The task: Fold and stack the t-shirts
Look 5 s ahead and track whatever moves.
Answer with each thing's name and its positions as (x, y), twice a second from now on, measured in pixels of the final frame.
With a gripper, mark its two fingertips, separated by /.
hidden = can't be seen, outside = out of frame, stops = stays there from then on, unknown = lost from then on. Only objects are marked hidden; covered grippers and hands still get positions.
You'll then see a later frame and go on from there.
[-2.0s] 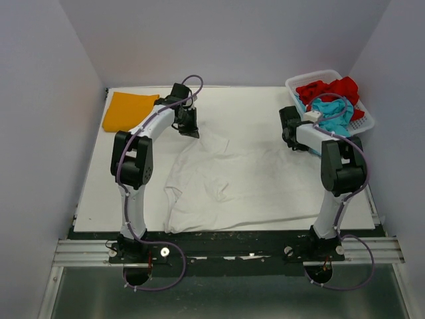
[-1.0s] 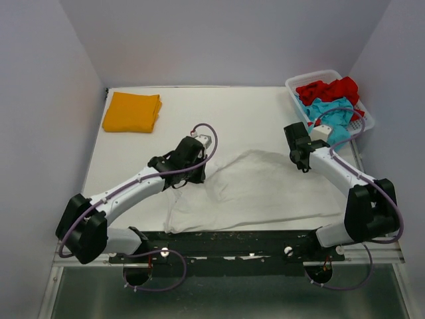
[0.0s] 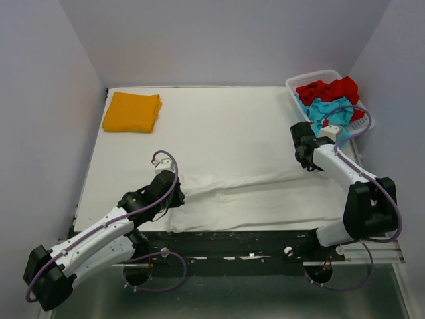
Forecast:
white t-shirt: (256, 201) (256, 202) (256, 203) (254, 201) (259, 185) (256, 181) (255, 179) (250, 177) (237, 167) (247, 161) (253, 156)
robot's left gripper: (183, 195)/(183, 195) (181, 202)/(184, 202) (181, 199)/(202, 196) (200, 195)/(218, 186) (210, 162)/(227, 151) (218, 145)/(236, 136) (187, 120)/(208, 110) (151, 198)/(170, 185) (151, 198)/(171, 185) (164, 193)/(183, 182) (203, 201)/(223, 200)
robot's right gripper: (328, 166)/(329, 166) (323, 175)/(334, 180) (312, 169)/(333, 181) (258, 172)/(276, 179) (258, 169)/(276, 177) (273, 169)/(294, 178) (223, 171)/(239, 158) (206, 172)/(215, 152) (202, 123)/(220, 120) (228, 108)/(246, 114) (245, 113)/(267, 119)

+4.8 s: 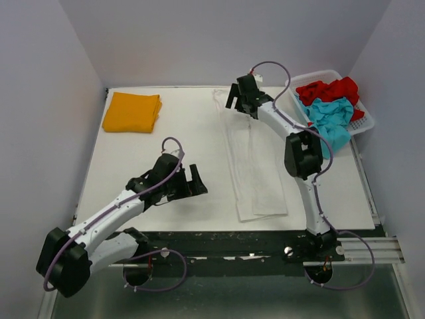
white t-shirt: (254, 158) (251, 152) (251, 152) (246, 152) (242, 152) (242, 152) (242, 152) (242, 152) (241, 153) (242, 155) (242, 158)
robot's left gripper: (187, 194)/(207, 190) (222, 214)/(241, 216) (237, 218)/(245, 218) (226, 216)/(226, 216) (220, 215)/(220, 215) (219, 216)/(219, 216) (219, 217)/(220, 216) (220, 217)/(220, 217) (220, 217)/(220, 217) (217, 218)/(217, 218) (220, 225)/(220, 225)
robot's right gripper: (229, 105)/(248, 110) (265, 163)/(286, 171) (274, 173)/(294, 184) (266, 193)/(287, 201) (252, 217)/(271, 219) (259, 220)/(271, 221) (253, 213)/(266, 214) (253, 207)/(266, 209) (256, 215)/(268, 216) (262, 218)/(265, 218) (261, 223)/(262, 224)

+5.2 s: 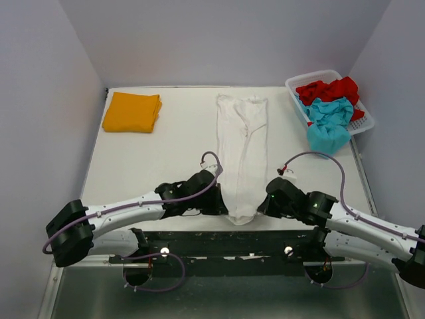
white t-shirt: (242, 158) (242, 140) (242, 137) (242, 136) (242, 136) (242, 136) (242, 136) (241, 142) (228, 174) (230, 166) (231, 160)
robot's left gripper: (227, 211)/(227, 211) (226, 153)/(226, 153) (223, 135)/(223, 135) (218, 134)/(227, 132) (204, 143)/(223, 138) (207, 171)/(223, 166) (217, 172)/(222, 170) (220, 173)/(221, 173) (208, 216)/(208, 216) (207, 189)/(207, 189) (203, 152)/(204, 151)
robot's right gripper: (260, 208)/(260, 208) (264, 154)/(265, 154) (262, 137)/(262, 137) (256, 131)/(265, 135) (253, 132)/(272, 141) (257, 162)/(272, 171) (259, 168)/(268, 173) (263, 174)/(264, 175) (258, 209)/(258, 209) (259, 180)/(260, 180) (258, 143)/(258, 144)

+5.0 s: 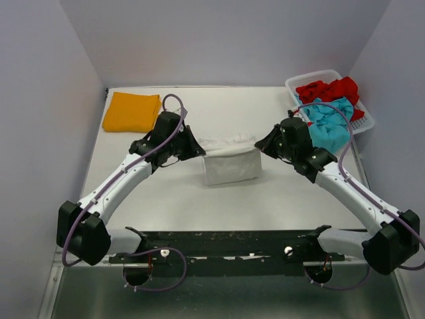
white t-shirt: (231, 160) (230, 156) (229, 156) (229, 156) (231, 156) (236, 165) (241, 175) (243, 176) (245, 175) (231, 165) (190, 134)
robot's left gripper: (203, 152)/(204, 152) (202, 139)/(202, 138) (199, 138)/(202, 137) (198, 143)/(216, 135) (216, 161)/(232, 153) (213, 175)/(228, 166) (208, 178)/(226, 171) (210, 179)/(226, 172) (223, 175)/(224, 174) (213, 160)/(213, 160) (174, 119)/(174, 120)
robot's right gripper: (258, 144)/(258, 144) (254, 130)/(254, 130) (245, 132)/(247, 133) (238, 129)/(253, 135) (234, 155)/(244, 164) (239, 166)/(250, 173) (246, 163)/(257, 168) (243, 162)/(255, 170) (245, 164)/(257, 172) (258, 151)/(273, 158) (281, 147)/(299, 157)

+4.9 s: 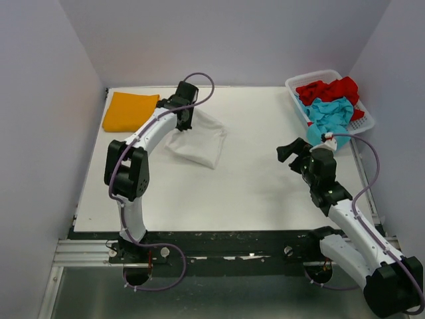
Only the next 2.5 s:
white t-shirt: (197, 138) (161, 116) (153, 106) (146, 100) (139, 106) (135, 108)
robot's left gripper: (182, 127)/(182, 127) (149, 100)/(149, 101) (137, 89)/(137, 89) (133, 84)/(134, 84) (121, 92)/(122, 92) (107, 83)/(131, 82)
robot's right gripper: (279, 148)/(297, 157) (283, 150)/(302, 160) (284, 152)/(303, 161) (285, 152)/(304, 162) (287, 152)/(307, 162) (289, 151)/(309, 163)

